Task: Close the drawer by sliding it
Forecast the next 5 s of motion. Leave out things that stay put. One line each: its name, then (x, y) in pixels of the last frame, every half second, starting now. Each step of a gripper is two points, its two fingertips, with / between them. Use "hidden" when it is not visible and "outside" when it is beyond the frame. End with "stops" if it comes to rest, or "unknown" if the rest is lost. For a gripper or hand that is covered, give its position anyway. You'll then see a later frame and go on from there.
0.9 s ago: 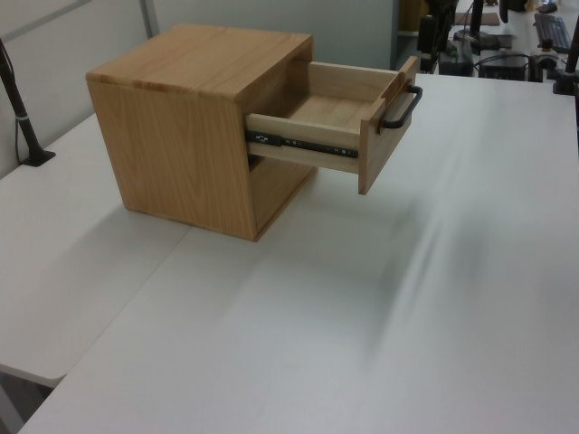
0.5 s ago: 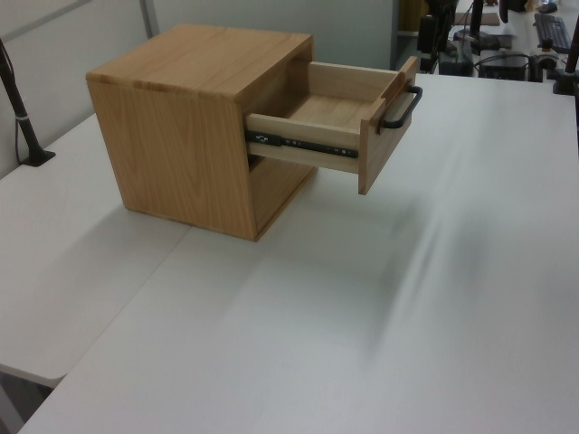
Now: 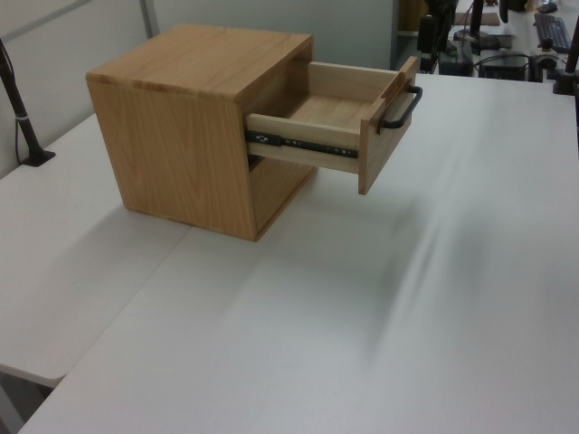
wooden drawer with black handle: (342, 120) (342, 120) (342, 120) (342, 120) (341, 120) (327, 118) (297, 114) (260, 109) (248, 107) (241, 106) (241, 106)
gripper: (439, 52)/(426, 70) (440, 52)/(426, 69) (443, 56)/(445, 74) (442, 81)/(444, 98) (429, 117)/(429, 118) (400, 115)/(400, 115) (366, 108)/(365, 108) (325, 111)/(325, 111) (307, 108)/(307, 108) (308, 104)/(307, 104) (378, 79)/(378, 80)

